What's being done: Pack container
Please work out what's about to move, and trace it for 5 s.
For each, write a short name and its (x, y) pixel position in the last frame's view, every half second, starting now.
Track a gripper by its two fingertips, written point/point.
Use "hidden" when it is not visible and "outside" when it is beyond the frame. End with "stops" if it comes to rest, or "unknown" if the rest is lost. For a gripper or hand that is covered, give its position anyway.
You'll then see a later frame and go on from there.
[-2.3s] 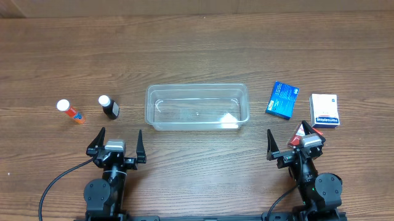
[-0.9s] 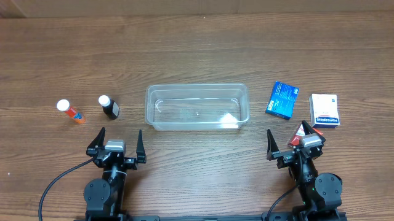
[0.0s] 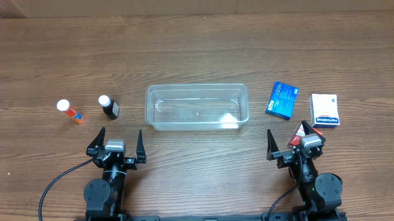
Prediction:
dark bottle with white cap: (109, 107) (109, 107) (109, 107) (109, 107) hidden hidden hidden (109, 107) (109, 107) (109, 108) (130, 95)
robot's left gripper: (105, 129)/(139, 132) (105, 129)/(139, 131) (92, 127)/(129, 127) (90, 117)/(127, 115) (92, 131)/(129, 128) (79, 104)/(113, 98) (89, 102)/(114, 97) (91, 100)/(115, 96) (98, 102)/(112, 100) (102, 105)/(111, 104) (117, 94)/(126, 93)
robot's right gripper: (269, 131)/(302, 123) (268, 131)/(300, 123) (276, 119)/(308, 116) (271, 104)/(304, 104) (269, 112)/(302, 113) (269, 112)/(301, 113) (266, 114)/(298, 114) stops

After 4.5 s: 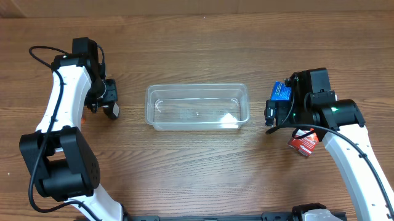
dark bottle with white cap: (109, 108) (130, 95) (147, 95) (159, 101) stops
orange tube with white cap: (71, 112) hidden hidden (71, 112) (71, 112) (71, 112) (71, 112) (71, 112) (71, 112) (70, 113) (81, 100)
robot's left gripper: (102, 105)/(111, 104) (117, 94)/(126, 93) (147, 90)/(155, 90) (154, 96)/(162, 95) (152, 99)/(163, 97) (142, 87)/(165, 83) (41, 101)/(76, 78) (53, 119)/(79, 98) (67, 119)/(82, 109) (68, 118)/(75, 113) (73, 113)/(79, 109)

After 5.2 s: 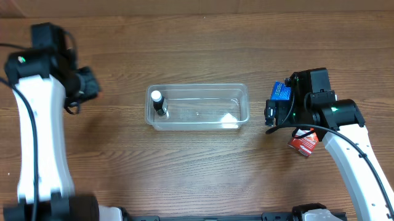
orange tube with white cap: (88, 90) (154, 103) (159, 108) stops
blue box: (283, 100) (283, 100) (283, 100) (283, 100) (283, 100) (283, 100) (283, 100) (283, 100) (283, 101) (283, 104) (263, 81)
robot's left gripper: (89, 97)/(97, 94) (148, 103)/(156, 102) (155, 112)/(163, 111) (149, 115)/(167, 114) (146, 102)/(167, 101) (105, 89)/(142, 82) stops
robot's right gripper: (266, 114)/(298, 114) (266, 114)/(298, 114) (266, 114)/(298, 114) (266, 114)/(298, 114) (266, 114)/(298, 115) (287, 73)/(319, 83) (275, 94)/(303, 102) (271, 101)/(297, 109) (272, 100)/(294, 107) (273, 105)/(294, 111) (249, 86)/(274, 88)

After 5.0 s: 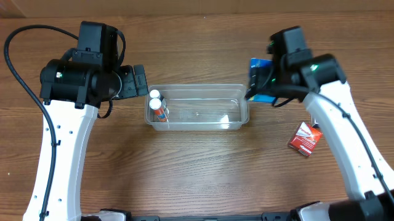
blue box: (263, 81) (230, 96) (227, 106) (226, 109) stops
white Hansaplast box: (324, 110) (324, 110) (324, 110) (324, 110) (324, 110) (324, 110) (324, 110) (323, 108) (312, 105) (261, 103) (211, 102)
robot's right gripper: (249, 86)/(274, 88) (220, 102)/(244, 101) (217, 105)/(242, 104) (220, 106)/(247, 104) (319, 55)/(353, 71) (319, 95)/(349, 102) (311, 106)/(338, 112) (311, 112)/(332, 117) (311, 98)/(331, 105) (244, 75)/(267, 73) (191, 103)/(213, 100)

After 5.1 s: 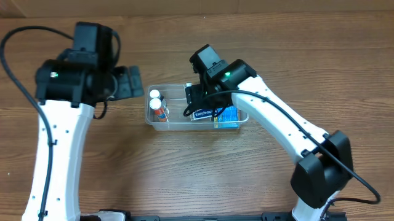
white Hansaplast box: (201, 101) (202, 103) (203, 106) (198, 109) stops
red Panadol box: hidden hidden (305, 139) (305, 139) (305, 139) (305, 139) (305, 139) (305, 139) (305, 136) (304, 124) (223, 88)
robot's left gripper: (97, 92)/(134, 84) (57, 101)/(92, 83) stops
robot's right gripper: (190, 105)/(212, 102) (190, 108)/(212, 105) (190, 110)/(212, 108) (188, 111)/(216, 109) (269, 72)/(303, 85) (296, 103)/(325, 120) (297, 126)/(324, 141) (292, 133)/(318, 146) (294, 139)/(311, 147) (292, 120)/(310, 128) (212, 95)/(234, 90)

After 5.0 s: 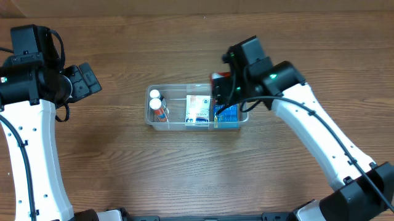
red Panadol box: (223, 88) (208, 106) (205, 110) stops
robot's left gripper: (58, 101)/(92, 84) (58, 102)/(92, 84) (74, 93)/(110, 83) (91, 87)/(128, 84) (80, 119)/(121, 116) (89, 151)/(123, 139) (91, 151)/(125, 138) stops
robot's right gripper: (212, 95)/(234, 90) (211, 108)/(231, 104) (239, 57)/(272, 58) (274, 60)/(308, 68) (291, 90)/(329, 98) (280, 126)/(315, 133) (274, 127)/(308, 133) (281, 118)/(316, 116) (262, 134)/(293, 123) stops

